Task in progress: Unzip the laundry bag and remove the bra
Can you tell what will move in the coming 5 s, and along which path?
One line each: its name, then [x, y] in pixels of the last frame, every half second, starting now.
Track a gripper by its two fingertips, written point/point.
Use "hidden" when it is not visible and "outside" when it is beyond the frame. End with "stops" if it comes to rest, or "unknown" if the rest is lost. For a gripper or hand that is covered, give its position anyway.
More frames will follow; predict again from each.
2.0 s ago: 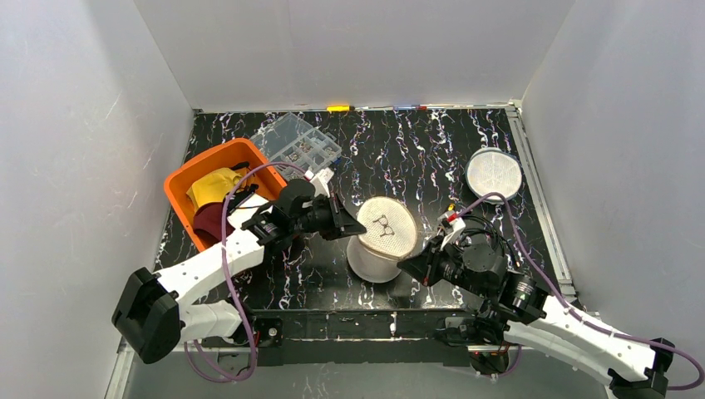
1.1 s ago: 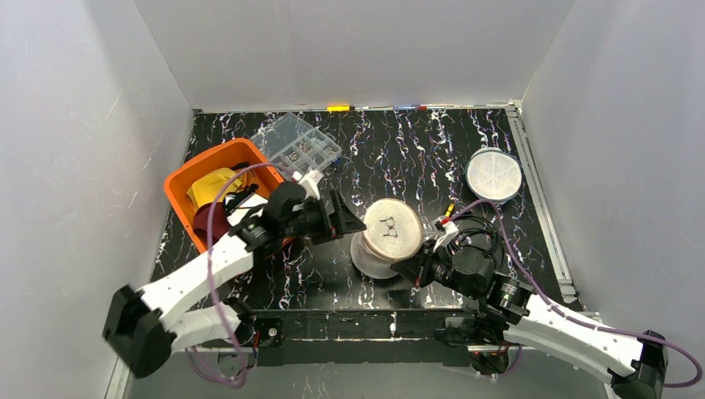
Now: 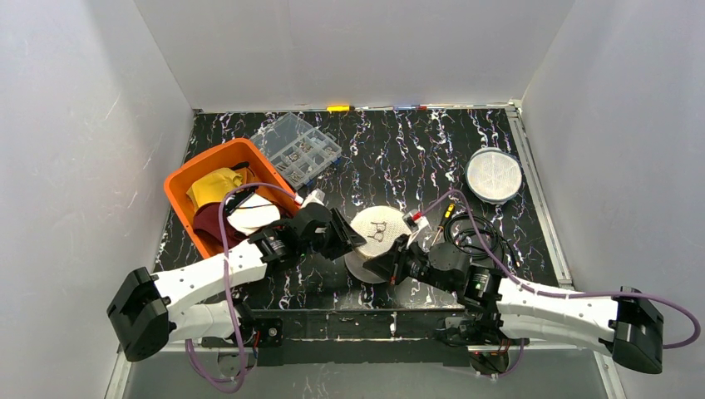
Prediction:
robot's left gripper: [354, 246]/[363, 242] [357, 233]/[358, 233] [380, 216]/[381, 216] [356, 236]/[376, 230] [346, 261]/[369, 254] [363, 251]/[368, 249] [362, 237]/[363, 237] [368, 234]/[377, 233] [330, 255]/[352, 247] [347, 260]/[365, 253] [361, 245]/[363, 245]
robot's right gripper: [364, 262]/[364, 262] [389, 255]/[389, 255] [399, 257]/[399, 257] [392, 268]/[392, 268] [374, 267]/[374, 267] [368, 269]/[368, 269] [391, 259]/[392, 259] [403, 263]/[403, 263] [383, 267]/[383, 267] [366, 269]/[366, 269] [372, 267]/[372, 267]

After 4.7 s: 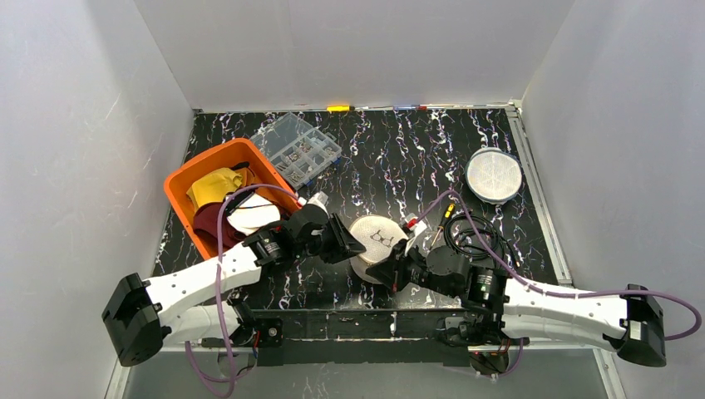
white mesh laundry bag: [379, 248] [375, 238] [399, 239] [392, 244] [388, 248] [391, 252] [384, 246] [381, 246] [378, 242] [382, 236] [386, 233]
robot's left gripper: [358, 251]/[363, 249] [356, 234]/[358, 233] [369, 228]/[380, 224] [345, 257]/[366, 251] [360, 254]/[378, 248] [373, 242]/[374, 242] [359, 234]/[360, 234] [354, 235]/[356, 234] [356, 229]/[357, 229] [369, 217]/[371, 217] [367, 218]/[368, 217]
robot's right gripper: [367, 269]/[367, 269] [387, 262]/[387, 262] [402, 264]/[403, 264] [385, 269]/[385, 269] [372, 271]/[372, 271] [384, 265]/[384, 265] [398, 262]/[398, 262] [407, 257]/[407, 256] [407, 255]/[408, 255] [407, 258]/[407, 257] [409, 256]/[414, 254]

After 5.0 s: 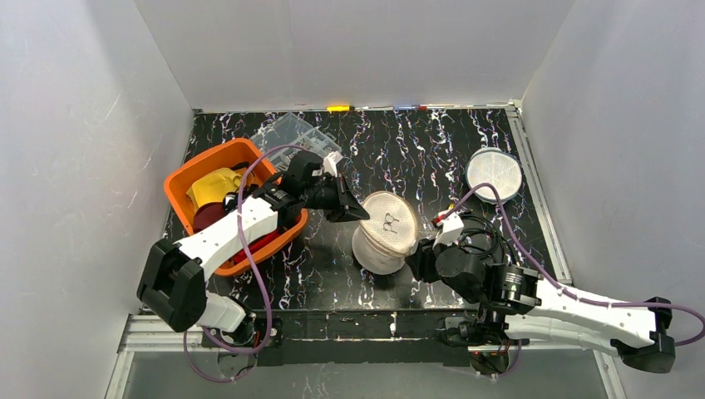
white mesh laundry bag: [386, 233] [374, 233] [368, 233] [363, 228] [366, 231] [369, 227] [334, 223] [363, 250] [369, 254] stops
robot's left gripper: [366, 218]/[368, 217] [357, 220]/[359, 220] [350, 225]/[351, 224] [347, 222]/[348, 221] [350, 226]/[352, 225] [307, 228]/[335, 221] [261, 221]/[292, 219] [310, 251]/[336, 255] [327, 258]/[343, 260] [329, 260]/[337, 262] [333, 260]/[334, 260]
robot's right gripper: [406, 257]/[417, 254] [386, 259]/[403, 263] [376, 242]/[388, 253] [382, 241]/[392, 254] [384, 241]/[388, 246] [369, 211]/[369, 211] [360, 216]/[360, 216] [386, 247]/[386, 247] [393, 255]/[393, 255] stops

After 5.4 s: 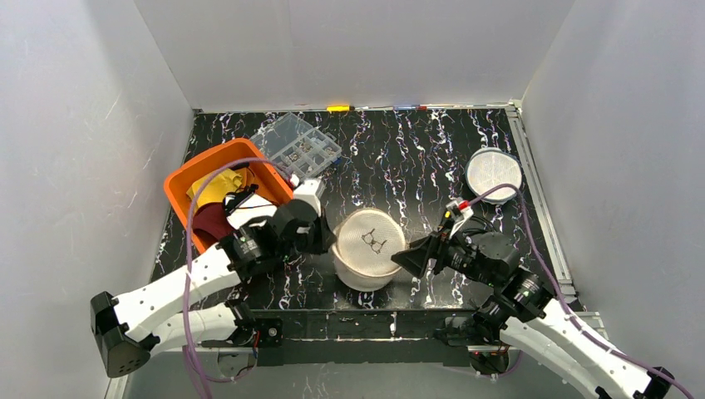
white mesh laundry bag: [368, 249] [344, 242] [365, 243] [377, 246] [377, 246] [377, 248] [382, 239] [396, 238] [393, 234] [386, 234] [396, 237]
robot's left gripper: [332, 236]/[333, 237] [338, 210]/[339, 211] [351, 220]/[353, 221] [359, 217]/[360, 217] [363, 219]/[365, 219] [359, 220]/[361, 221] [347, 217]/[349, 217] [340, 227]/[341, 227] [337, 227]/[339, 227] [352, 216]/[353, 217] [339, 238]/[355, 242]
robot's right gripper: [392, 255]/[408, 244] [397, 225]/[415, 224] [387, 223]/[406, 230] [372, 222]/[393, 229] [370, 216]/[392, 225] [373, 224]/[381, 226] [410, 231]/[410, 231] [455, 242]/[455, 242] [452, 228]/[475, 233] [388, 235]/[408, 230] [367, 269]/[382, 259]

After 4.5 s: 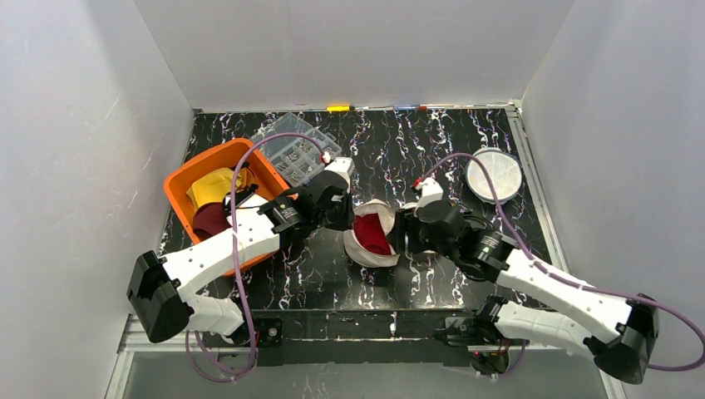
white mesh laundry bag: [386, 234] [396, 237] [395, 235] [394, 235] [394, 235] [393, 235] [392, 236] [385, 240] [383, 247] stops
dark red bra: [371, 234] [371, 237] [369, 235] [367, 234] hidden hidden [368, 239] [368, 240] [370, 248] stops
robot's left gripper: [352, 216]/[353, 217] [338, 238]/[355, 243] [343, 244]/[346, 244] [343, 244]/[345, 244] [341, 247]/[342, 247] [339, 250]/[340, 250] [337, 253]/[339, 253] stops
robot's right gripper: [387, 236]/[406, 231] [368, 270]/[383, 260] [369, 259]/[387, 250] [353, 249]/[371, 238] [348, 242]/[366, 233] [347, 241]/[365, 234] [354, 237]/[358, 236] [359, 231]/[359, 231] [365, 247]/[374, 243] [351, 261]/[376, 246] [352, 256]/[376, 240]

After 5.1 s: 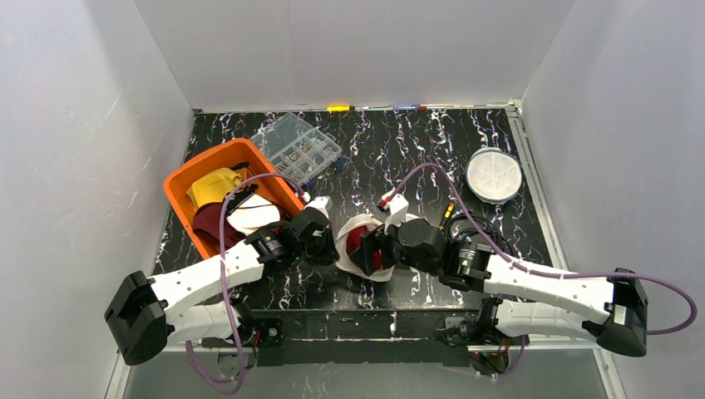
dark red bra: [367, 247] [366, 247] [368, 245] [374, 227] [389, 193] [410, 186] [403, 187] [367, 221] [364, 225] [362, 223] [340, 198]
robot's left gripper: [335, 255]/[336, 256] [335, 255]/[337, 256] [335, 256]/[337, 256] [335, 254]/[337, 255] [327, 243]/[348, 246] [322, 197]/[355, 200] [353, 199]/[379, 206] [343, 210]/[365, 216] [335, 227]/[357, 229] [353, 223]/[354, 223] [322, 190]/[324, 190]
robot's right gripper: [351, 255]/[374, 239] [352, 256]/[367, 247] [359, 251]/[359, 251] [371, 232]/[371, 232] [387, 192]/[387, 192] [406, 204]/[406, 204] [401, 204]/[401, 204] [364, 242]/[364, 242] [364, 242]/[364, 242] [363, 253]/[361, 239] [323, 286]/[323, 238]

